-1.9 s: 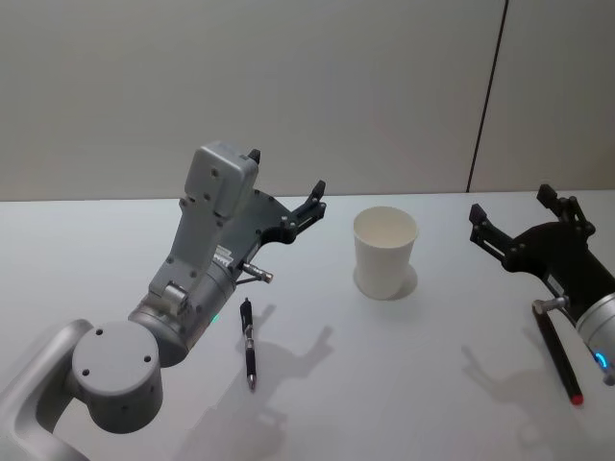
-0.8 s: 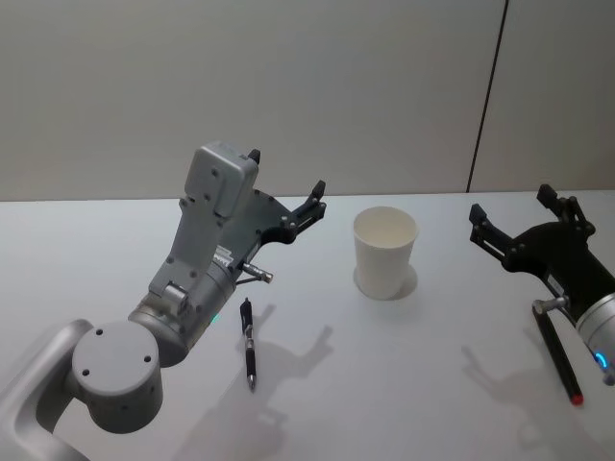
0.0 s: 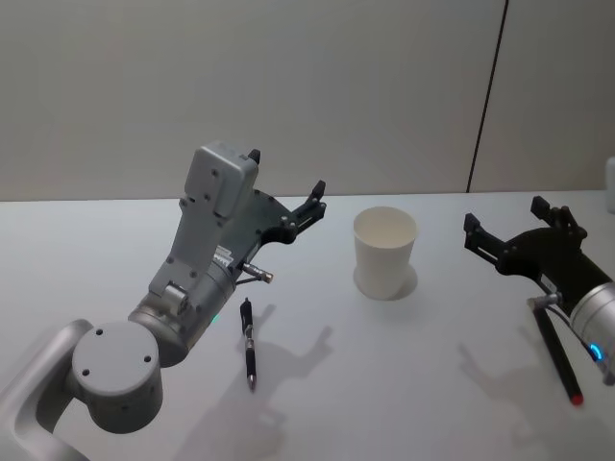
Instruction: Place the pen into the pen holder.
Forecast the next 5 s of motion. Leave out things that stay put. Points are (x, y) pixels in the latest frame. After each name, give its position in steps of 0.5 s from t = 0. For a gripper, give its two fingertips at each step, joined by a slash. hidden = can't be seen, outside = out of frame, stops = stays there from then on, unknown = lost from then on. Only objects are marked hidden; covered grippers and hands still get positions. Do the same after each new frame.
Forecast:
robot's right gripper: (466, 223)/(531, 204) (476, 234)/(539, 217) (492, 258)/(554, 241) (510, 275)/(572, 262) (518, 290)/(579, 281) (514, 304)/(574, 298) (513, 305)/(573, 300) (514, 301)/(573, 295) (514, 306)/(573, 300) (513, 311)/(571, 306) (524, 315)/(557, 313)

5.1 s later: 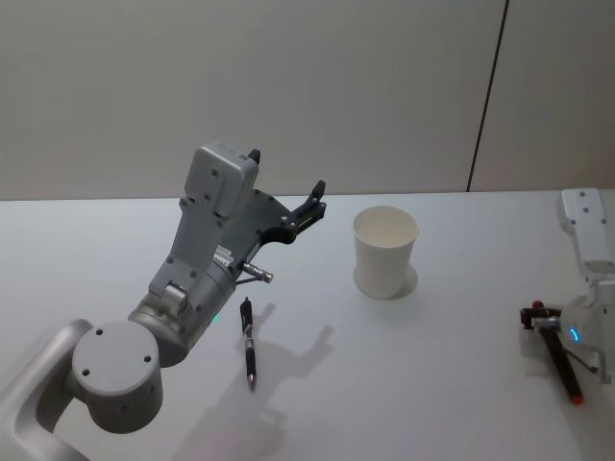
black marker with red ends: (557, 352) (556, 352) (553, 345) (549, 321) (540, 281) (526, 235) (500, 198) (468, 178) (439, 166) (415, 162) (397, 165)
robot's right gripper: (527, 316)/(555, 314) (537, 320)/(548, 320) (538, 318)/(548, 318) (531, 287)/(542, 286) (524, 245)/(535, 244) (513, 197)/(524, 196) (492, 159)/(503, 157) (459, 139)/(470, 137) (431, 129)/(441, 128) (408, 127)/(418, 125) (390, 129)/(400, 127)

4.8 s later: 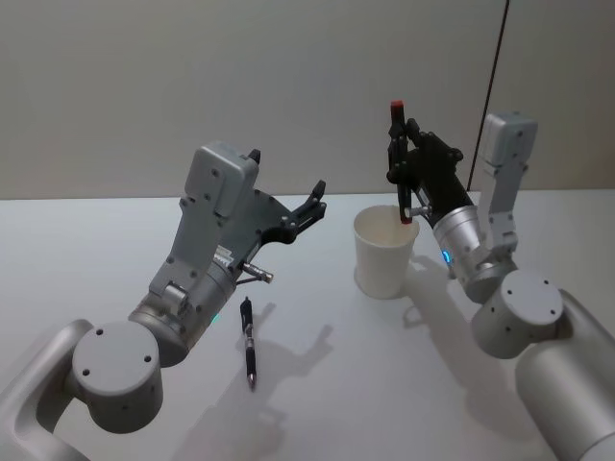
black marker with red ends: (402, 162) (391, 168) (390, 215) (373, 243) (376, 251) stops
robot's right gripper: (395, 127)/(405, 126) (385, 133)/(394, 132) (379, 143)/(391, 140) (366, 149)/(401, 141) (362, 151)/(416, 140) (395, 146)/(449, 138) (442, 155)/(498, 145) (482, 168)/(541, 155) (513, 175)/(573, 156) (537, 178)/(599, 155) (552, 184)/outside

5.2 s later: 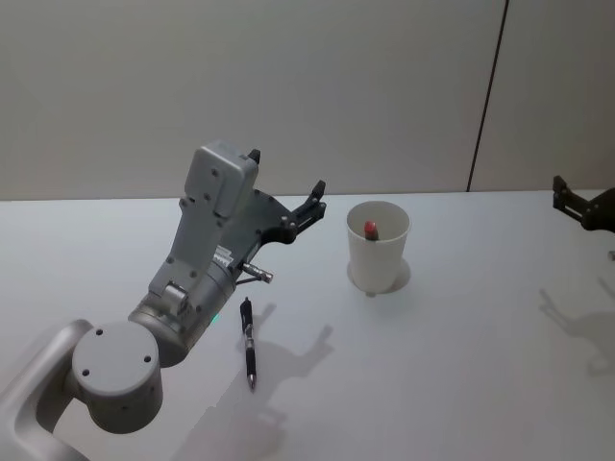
robot's left gripper: (255, 162)/(317, 193) (249, 167)/(311, 198) (237, 186)/(299, 215) (234, 221)/(294, 246) (225, 252)/(285, 270) (222, 283)/(281, 299) (226, 308)/(282, 325) (219, 321)/(273, 337) (207, 331)/(261, 346) (204, 334)/(256, 352) (208, 331)/(259, 351)

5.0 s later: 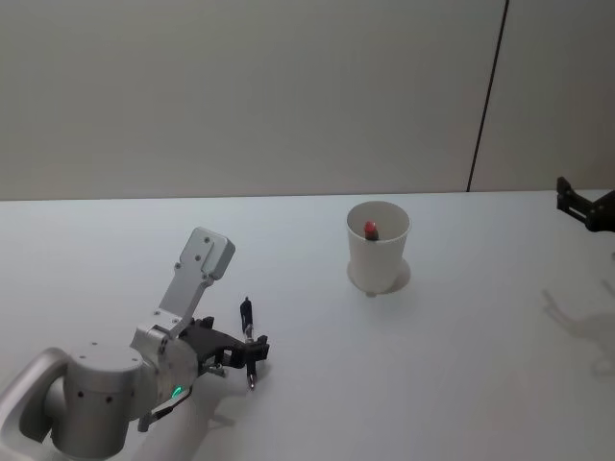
black and silver pen: (249, 344) (249, 344) (249, 344) (248, 344) (244, 344) (240, 340) (233, 322) (247, 281) (261, 240) (279, 202) (312, 180)
robot's left gripper: (208, 331)/(259, 351) (214, 332)/(264, 352) (222, 339)/(265, 357) (233, 350)/(255, 359) (233, 357)/(246, 362) (227, 358)/(235, 361) (217, 339)/(226, 342) (212, 300)/(221, 303) (231, 249)/(240, 254) (259, 220)/(267, 226) (292, 194)/(300, 201)

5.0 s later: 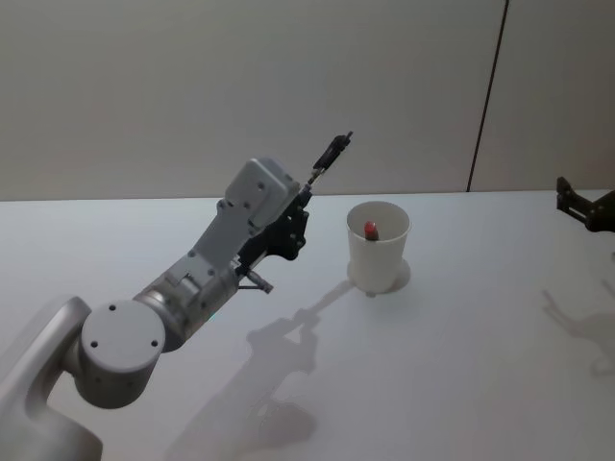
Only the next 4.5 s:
black and silver pen: (312, 180) (342, 165) (370, 155) (408, 160) (437, 170) (460, 181) (456, 194) (455, 204) stops
robot's left gripper: (292, 194)/(300, 201) (322, 178)/(330, 186) (348, 169)/(356, 176) (385, 170)/(393, 178) (427, 183)/(434, 192) (437, 191)/(444, 200) (434, 203)/(441, 212) (434, 212)/(441, 222) stops

